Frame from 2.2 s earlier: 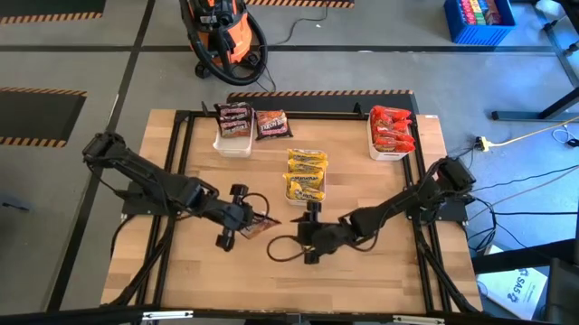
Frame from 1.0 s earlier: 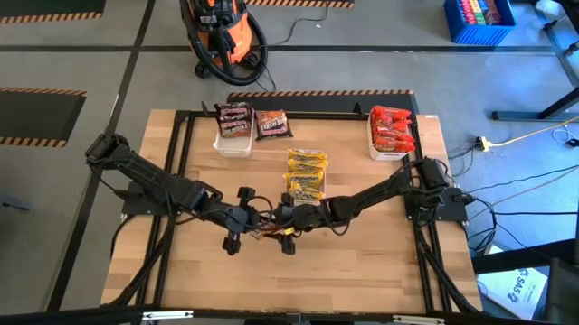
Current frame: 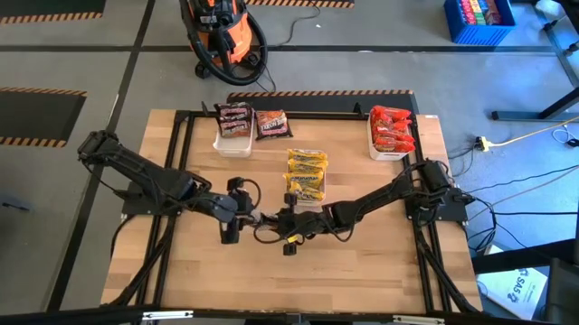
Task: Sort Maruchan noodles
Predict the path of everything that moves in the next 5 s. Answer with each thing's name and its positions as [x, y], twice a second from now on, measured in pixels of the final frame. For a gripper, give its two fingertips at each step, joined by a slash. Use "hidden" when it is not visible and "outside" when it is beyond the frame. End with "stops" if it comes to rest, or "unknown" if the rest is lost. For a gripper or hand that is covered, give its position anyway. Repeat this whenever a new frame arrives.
dark brown noodle packet: [269, 223] [268, 223] [267, 222] [267, 222] [266, 223] [265, 218] [259, 191] [253, 165] [241, 132] [235, 130] [234, 133]
robot's left gripper: [256, 209]/[255, 223] [256, 213]/[255, 229] [252, 215]/[250, 231] [257, 212]/[256, 227] [260, 211]/[259, 226] [260, 214]/[260, 223] [255, 209]/[255, 218] [244, 168]/[245, 177] [234, 126]/[236, 134] [231, 123]/[232, 130] [229, 129]/[230, 136]
robot's right gripper: [266, 227]/[266, 219] [264, 225]/[265, 218] [263, 225]/[264, 217] [261, 226]/[262, 218] [260, 224]/[261, 217] [260, 225]/[261, 216] [273, 225]/[275, 207] [309, 232]/[308, 216] [328, 212]/[329, 195] [330, 200]/[333, 184] [330, 200]/[333, 184]

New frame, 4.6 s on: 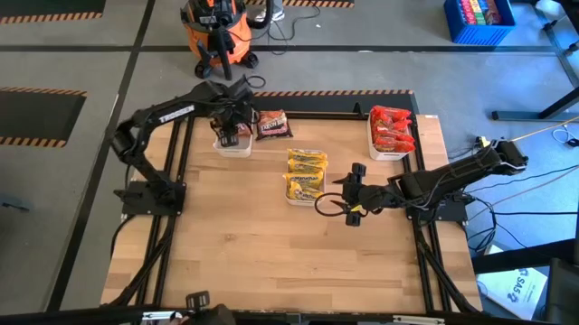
brown and orange noodle packet: [272, 125] [272, 125] [272, 125] [272, 125] [272, 125] [272, 125] [272, 125] [272, 125] [272, 125] [272, 125] [267, 139]
robot's left gripper: [230, 125]/[231, 132] [228, 128]/[229, 135] [231, 130]/[231, 137] [234, 132]/[235, 140] [235, 129]/[236, 139] [233, 121]/[234, 133] [266, 122]/[267, 134] [275, 109]/[281, 118] [272, 110]/[278, 119] [267, 114]/[272, 122] [265, 132]/[268, 142]

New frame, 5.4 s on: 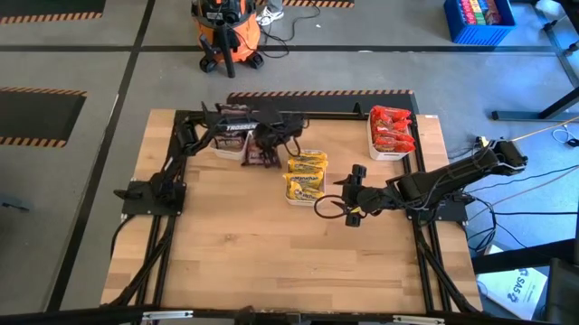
brown and orange noodle packet: [262, 153] [261, 158] [263, 166] [260, 189] [256, 218] [261, 235] [271, 242] [276, 245] [277, 245] stops
robot's left gripper: [257, 145]/[261, 155] [266, 142]/[267, 154] [260, 143]/[260, 154] [255, 173]/[256, 184] [255, 203]/[256, 215] [242, 203]/[245, 215] [261, 226]/[263, 238] [262, 222]/[263, 233] [260, 238]/[260, 250] [263, 236]/[263, 248] [268, 238]/[267, 250]
robot's right gripper: [331, 201]/[334, 185] [331, 201]/[334, 185] [331, 202]/[332, 186] [330, 204]/[332, 188] [324, 216]/[324, 200] [298, 256]/[296, 240] [288, 255]/[288, 239] [300, 243]/[300, 228] [309, 237]/[313, 222] [298, 245]/[302, 235] [296, 249]/[304, 239]

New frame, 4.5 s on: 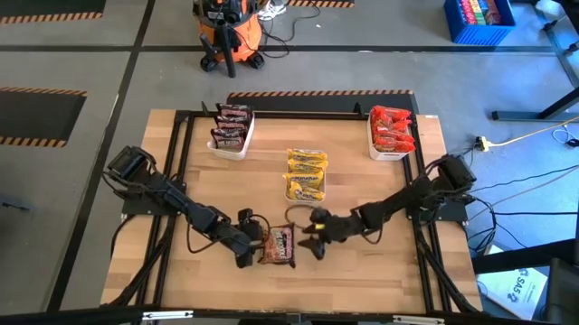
robot's left gripper: [263, 236]/[263, 248] [268, 238]/[267, 250] [268, 236]/[268, 249] [275, 236]/[276, 248] [277, 233]/[278, 245] [264, 239]/[262, 252] [273, 232]/[273, 245] [277, 231]/[275, 245] [279, 228]/[277, 244] [281, 230]/[279, 247] [281, 233]/[279, 243]
robot's right gripper: [298, 245]/[302, 235] [296, 249]/[304, 239] [288, 247]/[297, 237] [284, 247]/[291, 235] [285, 245]/[289, 236] [288, 250]/[289, 243] [288, 250]/[288, 242] [285, 248]/[285, 240] [285, 246]/[284, 237] [280, 243]/[280, 234] [280, 244]/[280, 233]

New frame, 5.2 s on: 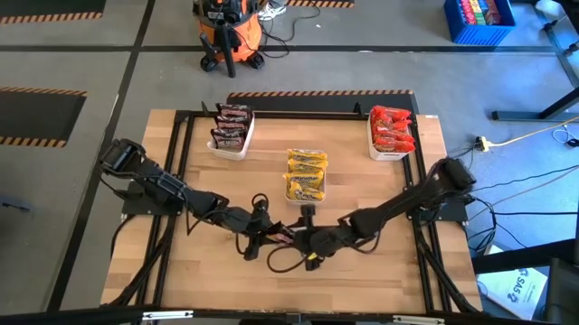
brown and orange noodle packet: [278, 237] [292, 245] [299, 245] [292, 239] [290, 233] [291, 226] [290, 226] [291, 227] stops
robot's left gripper: [281, 233]/[279, 243] [288, 239]/[285, 250] [300, 241]/[296, 252] [290, 234]/[287, 245] [290, 228]/[287, 240] [291, 222]/[289, 233] [291, 221]/[289, 233] [291, 223]/[288, 234] [287, 222]/[285, 235] [278, 223]/[275, 236] [279, 218]/[275, 236]
robot's right gripper: [286, 244]/[285, 230] [317, 252]/[317, 239] [312, 256]/[311, 243] [322, 259]/[319, 238] [304, 246]/[305, 224] [292, 241]/[292, 219] [288, 238]/[288, 221] [288, 236]/[288, 223] stops

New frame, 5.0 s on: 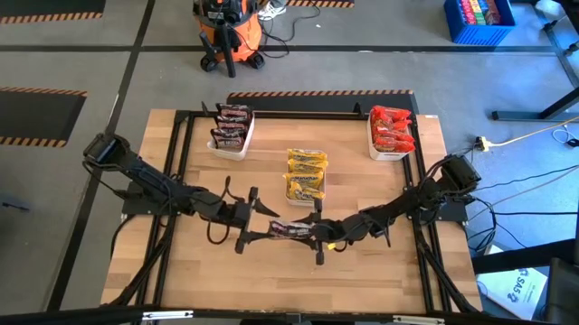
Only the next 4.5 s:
brown and orange noodle packet: [294, 230] [296, 232] [295, 228] [294, 225] [293, 224] [291, 223] [288, 222] [255, 199] [232, 158] [228, 145]
robot's left gripper: [279, 218]/[275, 236] [279, 219]/[273, 241] [290, 214]/[287, 235] [294, 218]/[291, 239] [288, 217]/[286, 234] [287, 219]/[285, 231] [278, 222]/[276, 231] [248, 193]/[248, 202] [226, 157]/[227, 165] [221, 140]/[221, 149]
robot's right gripper: [288, 237]/[288, 226] [291, 238]/[292, 227] [290, 234]/[290, 224] [289, 233]/[290, 223] [289, 234]/[289, 223] [288, 234]/[289, 223] [290, 235]/[290, 218] [296, 233]/[296, 216] [299, 238]/[298, 221] [300, 238]/[299, 220]

